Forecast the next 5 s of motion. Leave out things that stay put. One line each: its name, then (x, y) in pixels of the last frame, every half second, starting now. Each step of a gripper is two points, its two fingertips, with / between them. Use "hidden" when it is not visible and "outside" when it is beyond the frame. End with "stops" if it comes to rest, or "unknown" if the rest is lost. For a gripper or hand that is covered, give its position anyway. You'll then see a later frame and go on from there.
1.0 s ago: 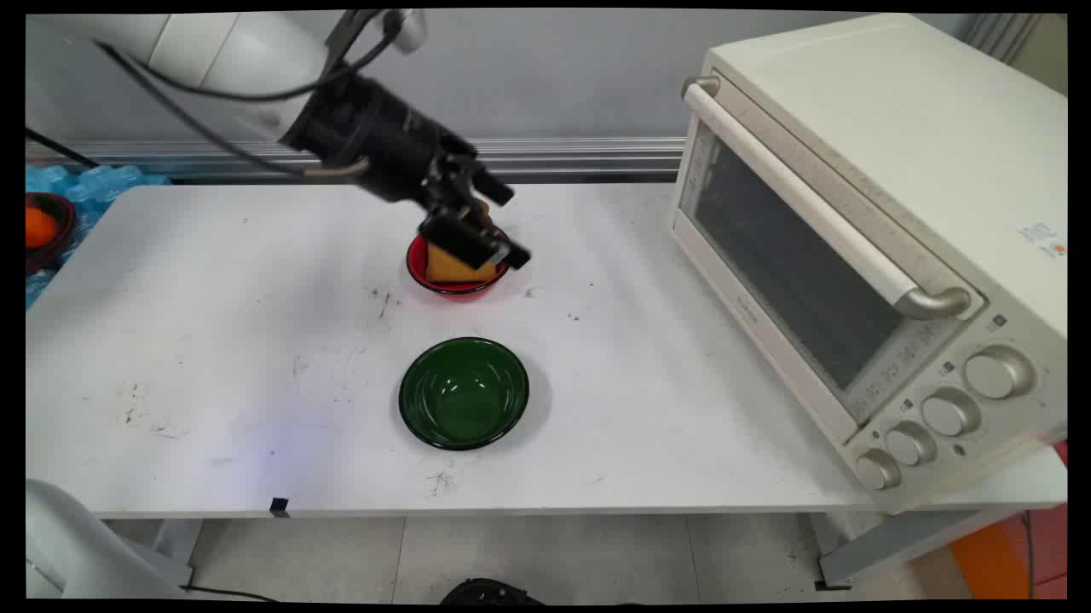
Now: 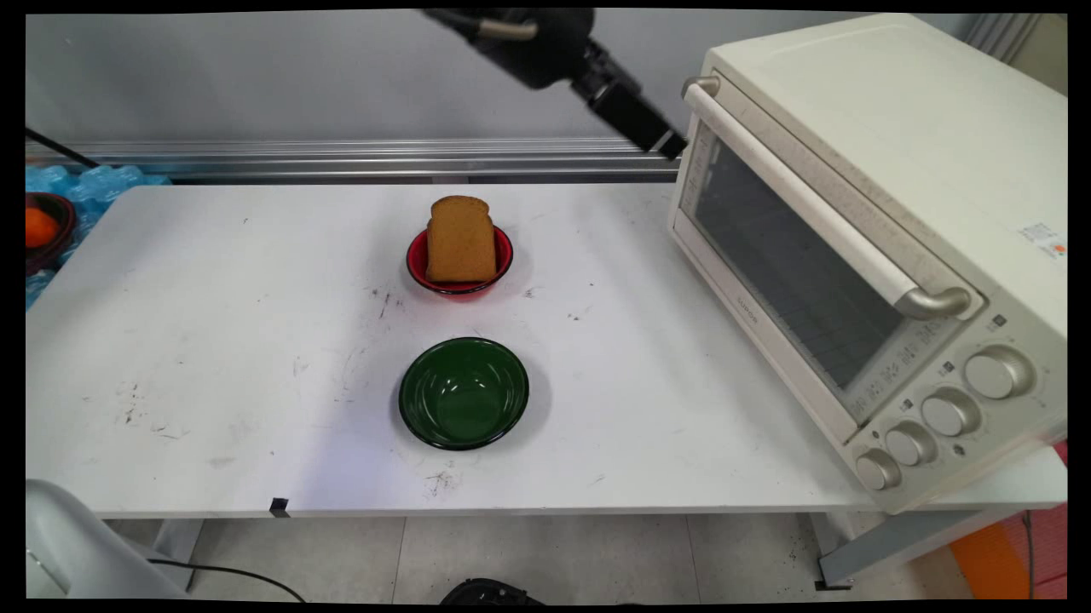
toaster oven door with handle: (798, 255) (798, 255) (798, 255) (798, 255) (798, 255) (798, 256) (795, 257) (793, 259) (779, 271) (764, 283) (747, 298)
black robot gripper: (675, 153)/(682, 143) (721, 130)/(731, 118) (768, 107)/(779, 94) (773, 114)/(788, 99) (773, 125)/(790, 108) (772, 137)/(792, 118) (764, 144)/(782, 128) (756, 151)/(773, 137) (727, 175)/(743, 161) (697, 199)/(711, 186) (670, 223)/(684, 211)

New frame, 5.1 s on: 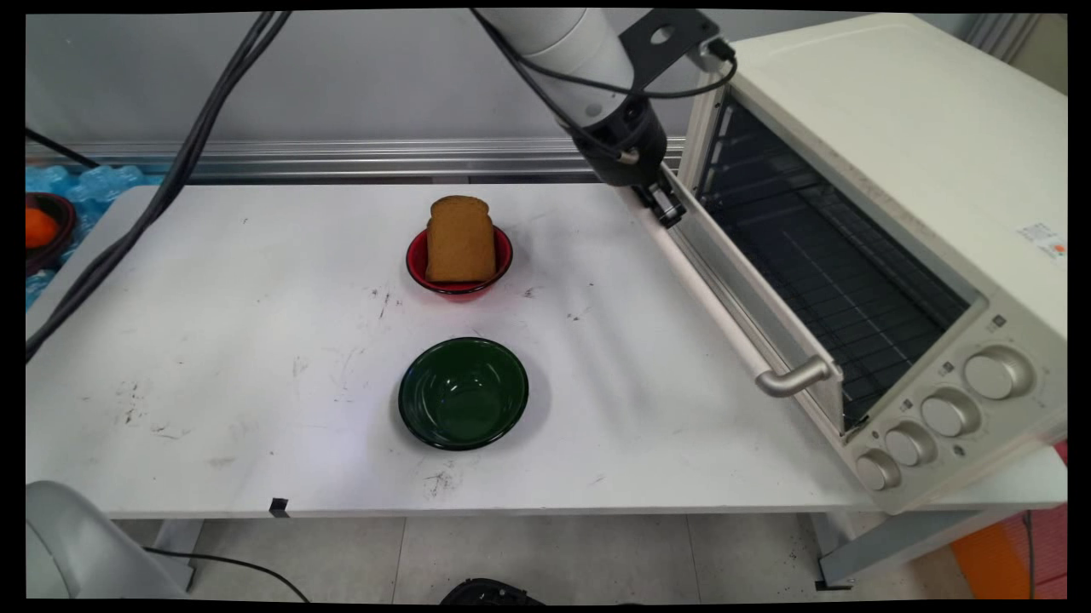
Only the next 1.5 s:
toaster oven door with handle: (745, 300) (729, 312) (717, 322) (709, 329)
black robot gripper: (666, 226)/(680, 215) (643, 246)/(656, 236) (623, 264)/(638, 254) (612, 276)/(627, 264)

